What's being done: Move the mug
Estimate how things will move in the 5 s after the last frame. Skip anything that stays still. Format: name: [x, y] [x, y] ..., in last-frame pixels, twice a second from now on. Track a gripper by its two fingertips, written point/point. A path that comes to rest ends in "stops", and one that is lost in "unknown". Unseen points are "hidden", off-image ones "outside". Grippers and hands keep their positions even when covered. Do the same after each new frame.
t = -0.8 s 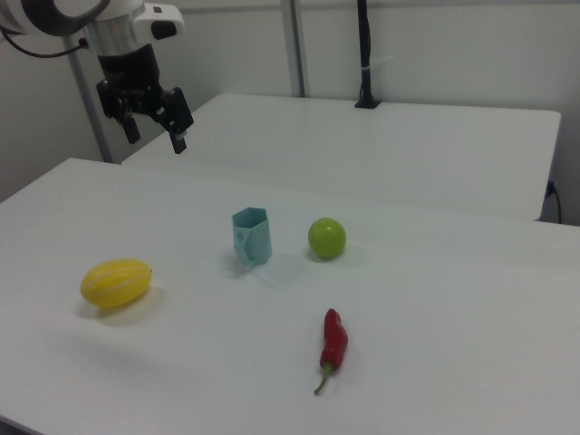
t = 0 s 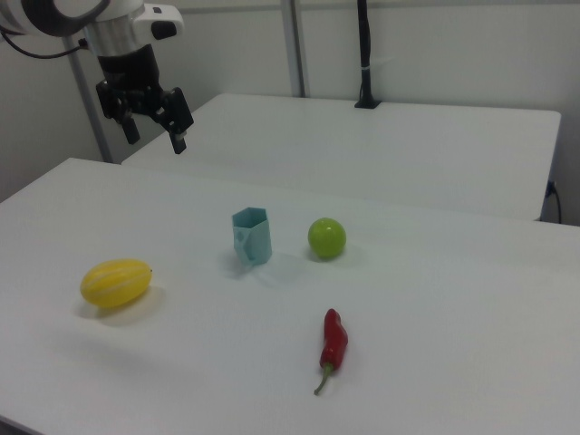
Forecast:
light blue mug: [252, 237] [252, 237] [252, 237] [252, 237] [252, 237] [252, 236] [253, 236] [251, 224] [249, 204] [236, 207] [208, 243]
gripper: [180, 151]/[138, 143] [197, 150]/[156, 142] [235, 179]/[197, 171] [247, 209]/[210, 203] [250, 229]/[215, 223] [252, 249]/[227, 243] [254, 258]/[233, 253] [251, 259]/[242, 258] [252, 251]/[244, 250] [224, 203]/[215, 202] [189, 238]/[179, 237]

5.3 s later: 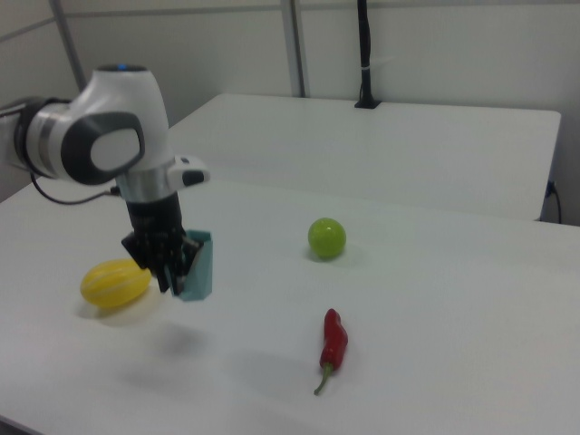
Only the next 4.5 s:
light blue mug: [190, 266] [195, 287] [199, 308] [202, 320] stops
gripper: [179, 292]/[168, 290] [185, 336]/[174, 334] [194, 348]/[183, 346] [198, 356]/[176, 352] [208, 350]/[165, 342] [201, 280]/[158, 271] [161, 196]/[114, 185] [139, 172]/[100, 158] [175, 162]/[136, 151] [181, 163]/[139, 154]

